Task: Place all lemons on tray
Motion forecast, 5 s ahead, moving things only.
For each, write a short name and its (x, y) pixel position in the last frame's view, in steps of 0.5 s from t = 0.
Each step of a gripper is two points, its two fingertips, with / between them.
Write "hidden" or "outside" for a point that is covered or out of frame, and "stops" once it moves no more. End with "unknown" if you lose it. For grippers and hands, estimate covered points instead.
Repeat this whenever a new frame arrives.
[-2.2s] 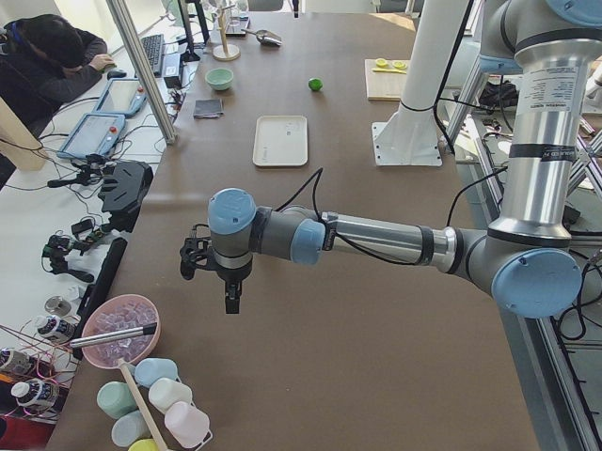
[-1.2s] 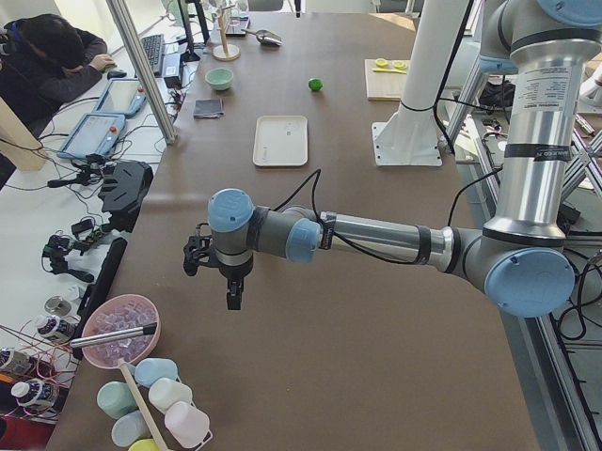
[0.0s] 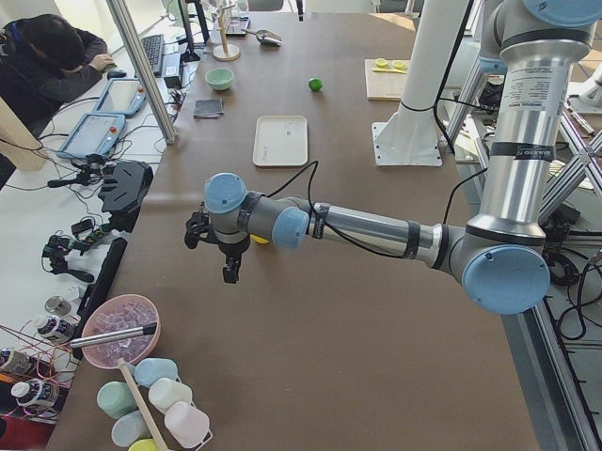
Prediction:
robot's left gripper: (236, 275)/(243, 246) (244, 246)/(255, 222) (250, 236)/(263, 214) (251, 242)/(264, 221) (255, 246)/(267, 225) (257, 250)/(269, 229) (260, 243)/(270, 224) (264, 217)/(269, 201) (275, 180)/(276, 164) (284, 160)/(284, 146) (285, 157)/(282, 138)
robot's right gripper: (298, 24)/(297, 16) (295, 36)/(293, 28) (295, 41)/(294, 33) stops

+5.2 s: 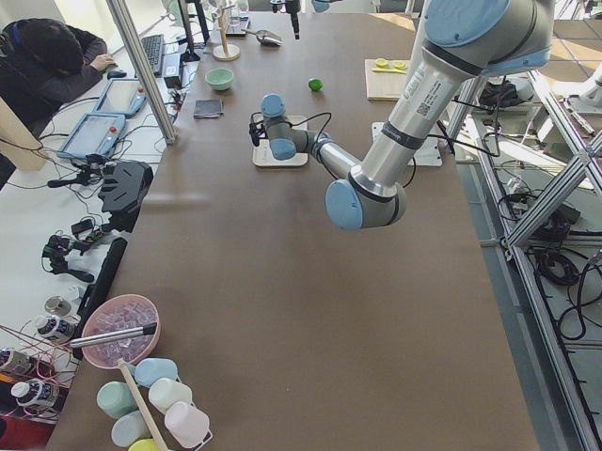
green lime: (315, 85) (315, 85) (315, 85) (315, 85) (315, 85) (315, 85) (313, 85) (309, 87) (304, 92) (297, 106) (289, 121)
robot's left gripper: (283, 158)/(280, 139) (259, 184)/(258, 163) (235, 232)/(240, 209) (224, 256)/(232, 233) stops
robot's right gripper: (295, 41)/(293, 33) (293, 43)/(292, 35) (297, 53)/(299, 45) (307, 68)/(311, 59) (310, 82)/(316, 72) (311, 89)/(315, 79) (313, 90)/(315, 84) (311, 91)/(314, 85) (302, 93)/(305, 87) (288, 103)/(292, 98) (280, 122)/(283, 117)

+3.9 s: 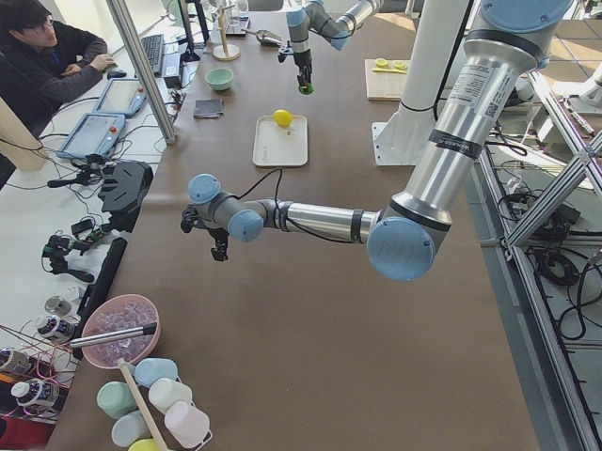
green lime: (306, 88) (299, 103) (291, 117) (284, 131) stops
robot's left gripper: (225, 259)/(232, 235) (225, 259)/(233, 236) (225, 259)/(233, 236) (225, 259)/(233, 236) (221, 259)/(229, 235) (210, 280)/(216, 253) (202, 319)/(212, 287) (218, 369)/(230, 331) (254, 411)/(263, 369) (246, 397)/(250, 356) (238, 368)/(242, 328)
robot's right gripper: (304, 93)/(307, 87) (293, 98)/(296, 93) (281, 119)/(284, 113) (280, 127)/(284, 118) (272, 120)/(278, 110) (269, 91)/(274, 82) (283, 45)/(283, 36) (303, 12)/(301, 3) (314, 5)/outside stops

